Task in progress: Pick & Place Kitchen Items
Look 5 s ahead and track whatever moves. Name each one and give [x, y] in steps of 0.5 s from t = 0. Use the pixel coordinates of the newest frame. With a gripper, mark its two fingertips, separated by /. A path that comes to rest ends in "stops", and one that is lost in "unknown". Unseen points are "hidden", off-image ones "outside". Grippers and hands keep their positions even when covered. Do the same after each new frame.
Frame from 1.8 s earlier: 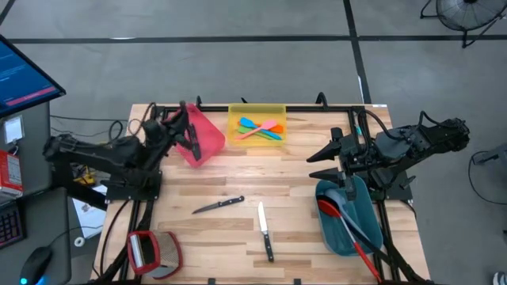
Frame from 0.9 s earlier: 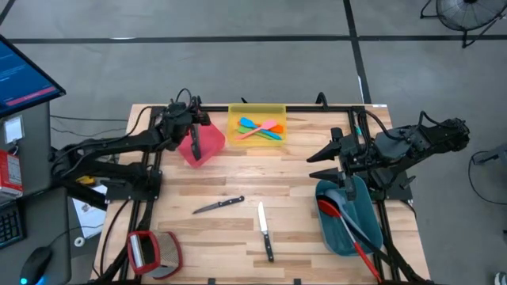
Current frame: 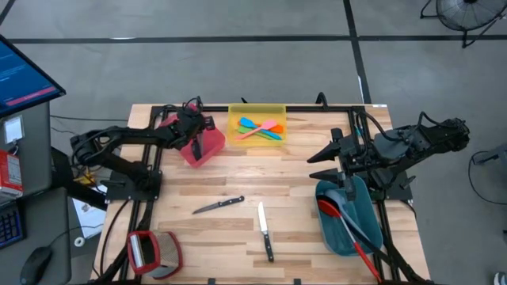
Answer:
robot's left gripper: [199, 118]/[200, 118] [195, 120]/[196, 119] [195, 122]/[197, 122] [195, 123]/[198, 122] [195, 124]/[203, 123] [198, 115]/[206, 115] [211, 124]/[218, 127] [222, 145]/[227, 151] [226, 171]/[228, 180] [225, 196]/[224, 207] [230, 204]/[231, 215]

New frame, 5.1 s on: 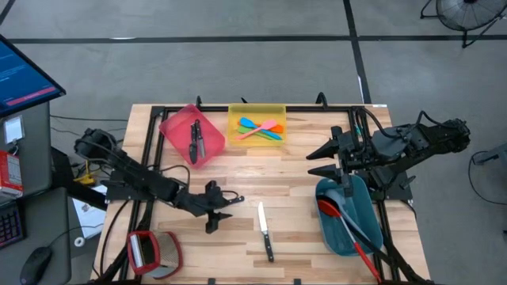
black-handled knife with narrow gray blade: [219, 205] [219, 205] [219, 205] [219, 205] [219, 205] [219, 205] [218, 205] [217, 206] [219, 201] [219, 192] [215, 184]
robot's left gripper: [231, 205]/[232, 216] [232, 203]/[233, 214] [232, 201]/[233, 212] [232, 200]/[233, 211] [232, 196]/[234, 207] [231, 195]/[233, 206] [230, 201]/[231, 206] [231, 203]/[231, 205] [234, 197]/[234, 198] [231, 182]/[231, 184] [226, 173]/[226, 175]

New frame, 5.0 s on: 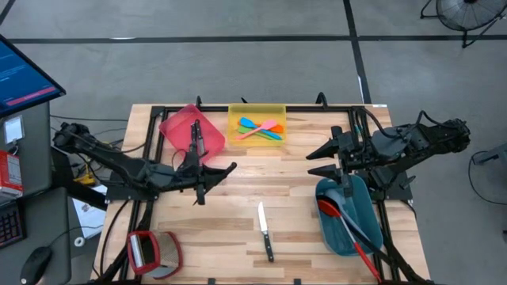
black-handled knife with narrow gray blade: [215, 184] [211, 179] [201, 173] [193, 160] [187, 142] [184, 129] [190, 129] [193, 135] [195, 139] stops
robot's left gripper: [226, 173]/[226, 175] [221, 167]/[221, 168] [211, 159]/[210, 160] [195, 150]/[194, 151] [182, 118]/[184, 118] [181, 109]/[183, 109] [189, 106]/[191, 106] [195, 114]/[197, 113] [193, 120]/[195, 120] [195, 125]/[197, 125] [195, 126]/[199, 126]

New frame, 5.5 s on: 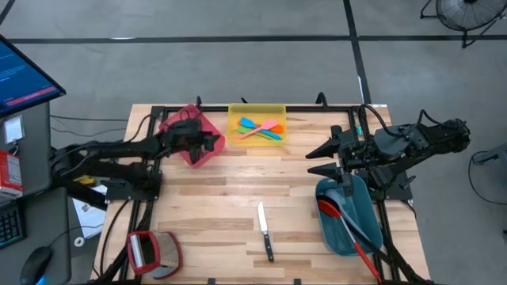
black-handled knife with shiny silver blade: [265, 232] [265, 232] [265, 232] [265, 232] [265, 233] [263, 227] [238, 204] stops
robot's left gripper: [214, 133]/[220, 136] [222, 152]/[221, 159] [211, 147]/[208, 155] [212, 148]/[209, 156] [211, 150]/[208, 157] [211, 149]/[208, 157] [211, 149]/[208, 157] [213, 152]/[211, 160] [229, 185]/[228, 195] [248, 208]/[242, 219] [245, 211]/[239, 223]
robot's right gripper: [307, 169]/[306, 156] [290, 170]/[294, 161] [269, 208]/[276, 201] [262, 230]/[270, 223] [267, 245]/[274, 238] [264, 238]/[270, 232] [240, 215]/[244, 211] [236, 206]/[240, 202] [263, 203]/[265, 197] [272, 202]/[275, 195] [275, 211]/[277, 204]

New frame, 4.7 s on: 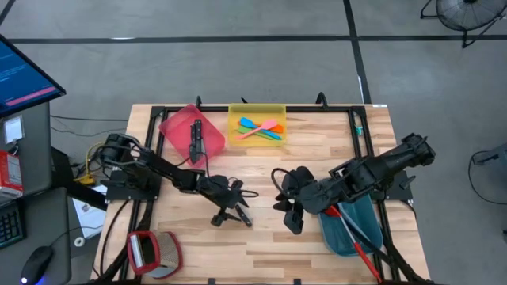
black-handled knife with shiny silver blade: [236, 203] [236, 203] [234, 202] [226, 194] [197, 159] [186, 125] [194, 119] [196, 124] [192, 135] stops
robot's left gripper: [248, 209]/[241, 222] [245, 212]/[239, 223] [244, 214]/[243, 216] [250, 196]/[249, 199] [204, 150]/[202, 153] [188, 105]/[191, 106] [196, 98]/[199, 98] [197, 108]/[200, 108] [189, 120]/[192, 119] [191, 119]/[195, 119] [196, 122]/[203, 122]
robot's right gripper: [273, 206]/[275, 199] [275, 213]/[277, 206] [275, 214]/[278, 207] [274, 214]/[277, 207] [276, 206]/[278, 199] [274, 201]/[276, 194] [274, 201]/[276, 194] [275, 200]/[277, 193] [277, 199]/[279, 192] [275, 194]/[278, 187] [275, 195]/[277, 188]

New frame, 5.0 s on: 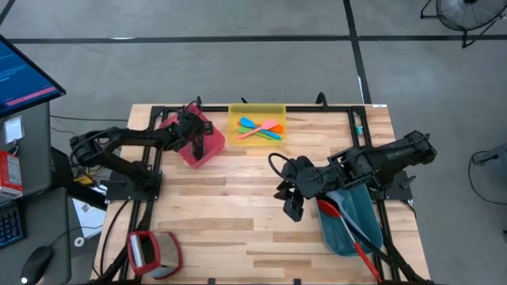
robot's left gripper: [196, 122]/[203, 122] [207, 116]/[213, 119] [181, 115]/[181, 115] [180, 116]/[180, 116] [194, 134]/[194, 134] [197, 148]/[197, 148] stops
robot's right gripper: [275, 195]/[277, 188] [272, 193]/[274, 182] [323, 133]/[324, 124] [351, 129]/[351, 128] [354, 136]/[354, 136] [344, 149]/[344, 149] [327, 165]/[327, 165] [321, 170]/[321, 170] [319, 170]/[319, 170] [319, 164]/[319, 163] [319, 164]/[319, 163]

